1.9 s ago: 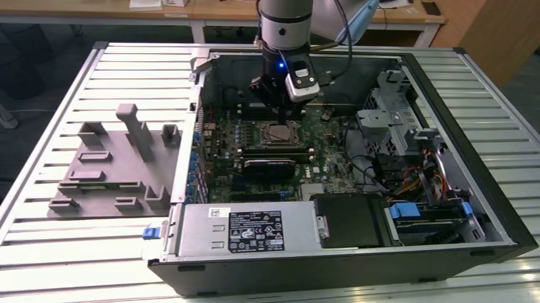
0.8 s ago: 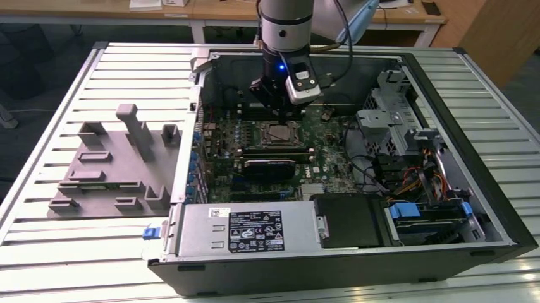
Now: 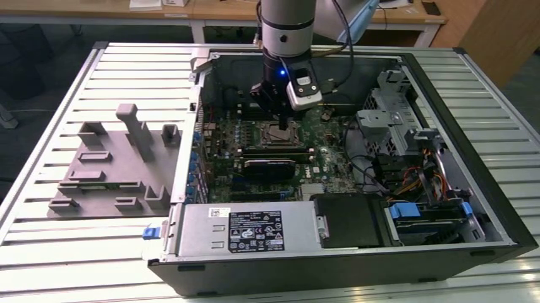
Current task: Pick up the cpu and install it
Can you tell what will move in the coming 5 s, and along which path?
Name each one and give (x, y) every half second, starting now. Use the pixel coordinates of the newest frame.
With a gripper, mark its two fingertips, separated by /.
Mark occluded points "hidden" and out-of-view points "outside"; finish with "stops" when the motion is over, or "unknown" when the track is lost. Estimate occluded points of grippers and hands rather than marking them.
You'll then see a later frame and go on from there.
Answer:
gripper: (284, 127)/(283, 127) (284, 131)/(284, 131) (285, 135)/(284, 135) (284, 136)/(283, 136) (282, 137)/(282, 137) (279, 138)/(279, 138) (275, 139)/(274, 139) (272, 140)/(271, 140) (270, 140)/(270, 140) stops

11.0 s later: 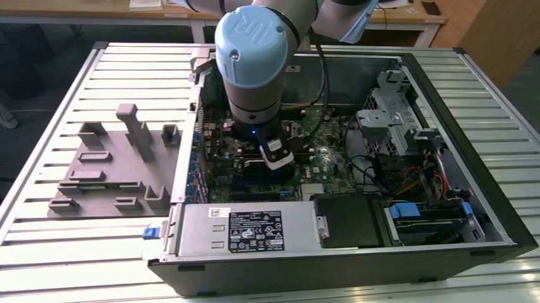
gripper: (259, 145)/(258, 145) (259, 144)/(258, 144) (259, 141)/(258, 141) (259, 137)/(258, 137) (259, 134)/(259, 134) (259, 136)/(259, 136) (261, 138)/(261, 138) (262, 137)/(262, 137) (264, 136)/(263, 136) (266, 135)/(265, 135) (269, 135)/(269, 135)

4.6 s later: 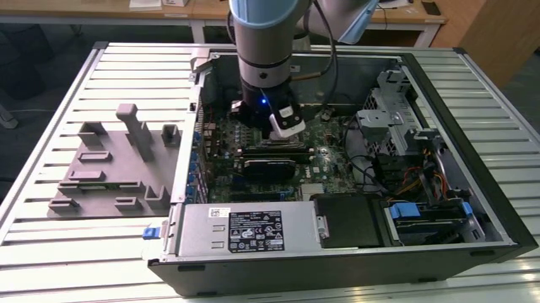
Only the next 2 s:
gripper: (266, 135)/(266, 135) (270, 135)/(270, 135) (275, 134)/(275, 134) (278, 132)/(278, 132) (282, 130)/(282, 130)

